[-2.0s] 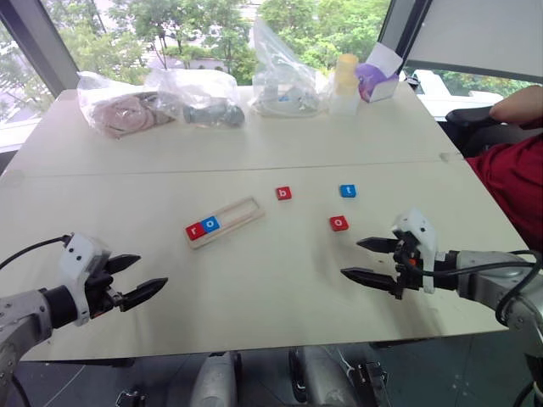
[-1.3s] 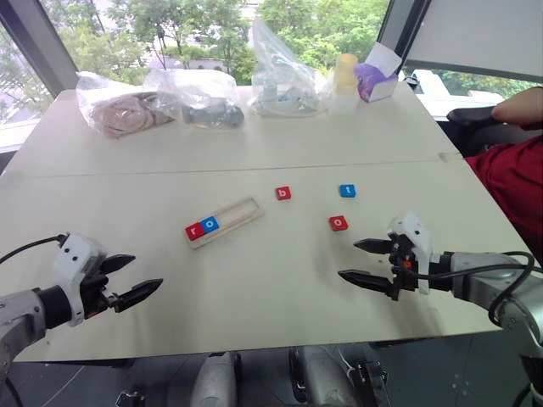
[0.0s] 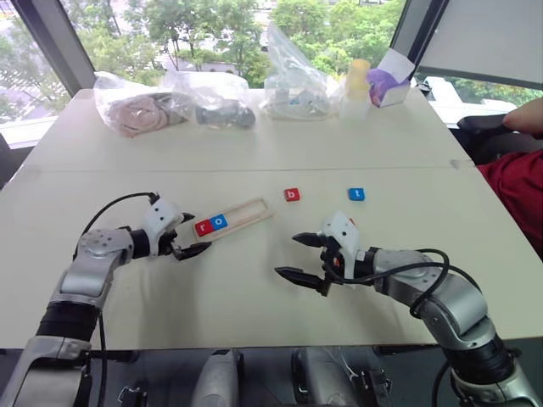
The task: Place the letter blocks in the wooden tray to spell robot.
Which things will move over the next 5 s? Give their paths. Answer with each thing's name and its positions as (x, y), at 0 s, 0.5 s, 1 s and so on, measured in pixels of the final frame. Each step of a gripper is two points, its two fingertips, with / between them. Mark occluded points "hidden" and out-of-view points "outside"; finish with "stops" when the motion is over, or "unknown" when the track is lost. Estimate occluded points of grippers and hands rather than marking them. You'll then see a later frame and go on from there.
wooden tray: (232, 221) (238, 226) (265, 237) stops
red r block: (204, 228) (209, 230) (236, 231) (234, 233) (231, 237) stops
blue o block: (219, 222) (224, 227) (252, 231) (250, 232) stops
red b block: (292, 194) (289, 196) (286, 195) (284, 195) (288, 198) (322, 214) (355, 229) (367, 241) stops
red o block: (347, 226) (344, 227) (340, 225) (338, 225) (336, 225) (333, 224) (330, 223) (331, 223) (336, 225) stops
blue t block: (356, 194) (353, 195) (350, 193) (347, 193) (345, 192) (342, 192) (339, 191) (340, 191) (344, 192) stops
left gripper: (195, 216)/(212, 242) (206, 221)/(217, 246) (234, 220)/(237, 250) (224, 216)/(229, 248) (198, 201)/(208, 234) (223, 211)/(233, 246) (249, 221)/(259, 259) (256, 225)/(263, 265) (235, 220)/(238, 259) (225, 222)/(229, 261) (213, 221)/(220, 259)
right gripper: (292, 237)/(274, 269) (312, 230)/(291, 257) (339, 218)/(313, 237) (320, 201)/(295, 215) (291, 193)/(279, 208) (326, 209)/(313, 220) (361, 225)/(346, 232) (376, 228)/(359, 242) (383, 209)/(365, 243) (371, 225)/(363, 258) (364, 235)/(361, 249)

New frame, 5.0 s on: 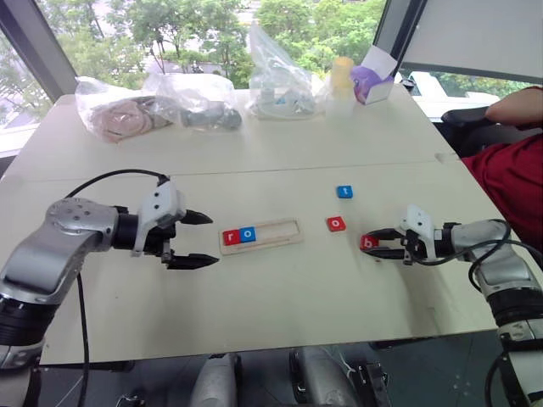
red b block: (369, 242) (320, 237) (279, 234) (262, 231) stops
left gripper: (213, 221)/(220, 259) (199, 222)/(209, 257) (190, 225)/(204, 258) (186, 225)/(202, 258) (187, 225)/(203, 257) (194, 223)/(210, 255) (192, 222)/(209, 254) (200, 217)/(216, 249) (220, 216)/(234, 250) (239, 215)/(251, 251) (256, 214)/(266, 251)
right gripper: (364, 235)/(361, 249) (317, 228)/(315, 244) (274, 225)/(273, 242) (258, 217)/(258, 239) (261, 202)/(262, 233) (257, 214)/(258, 247) (257, 221)/(258, 254) (275, 185)/(269, 216) (301, 197)/(291, 219) (326, 208)/(314, 221) (354, 218)/(338, 223)

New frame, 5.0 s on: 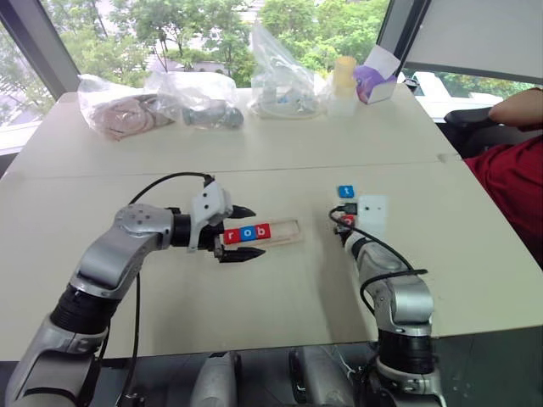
red o block: (346, 222) (353, 221) (354, 222) (354, 224) (326, 224) (282, 224) (276, 229) stops
left gripper: (256, 214)/(266, 251) (262, 216)/(270, 254) (235, 220)/(240, 259) (224, 221)/(231, 259) (214, 223)/(222, 260) (207, 226)/(217, 262) (209, 227)/(220, 263) (215, 222)/(227, 258) (231, 210)/(243, 246) (255, 202)/(268, 237) (267, 192)/(281, 226)
right gripper: (354, 218)/(338, 223) (370, 210)/(329, 213) (362, 220)/(349, 251) (357, 213)/(349, 236) (326, 216)/(322, 232) (282, 215)/(280, 232) (275, 221)/(275, 238) (287, 213)/(284, 228) (319, 197)/(307, 207) (344, 188)/(330, 196) (346, 187)/(331, 196)

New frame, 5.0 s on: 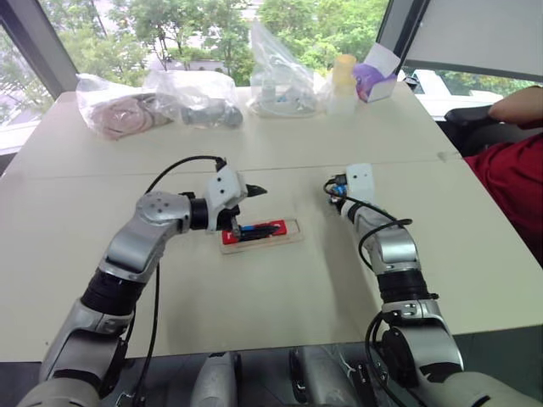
blue t block: (339, 192) (357, 209) (348, 220) (347, 220) (347, 220) (328, 222) (309, 224) (290, 226) (287, 222) (284, 219) (283, 217)
left gripper: (267, 192)/(281, 226) (260, 215)/(267, 254) (260, 204)/(269, 242) (243, 201)/(252, 237) (227, 198)/(236, 234) (220, 202)/(231, 238) (214, 206)/(226, 242) (210, 209)/(222, 245) stops
right gripper: (346, 187)/(331, 196) (365, 205)/(349, 212) (367, 209)/(326, 215) (359, 209)/(334, 227) (350, 208)/(339, 236) (330, 211)/(322, 235) (310, 214)/(306, 235) (289, 217)/(288, 234) (289, 210)/(291, 235) (292, 201)/(294, 234) (291, 196)/(292, 228)

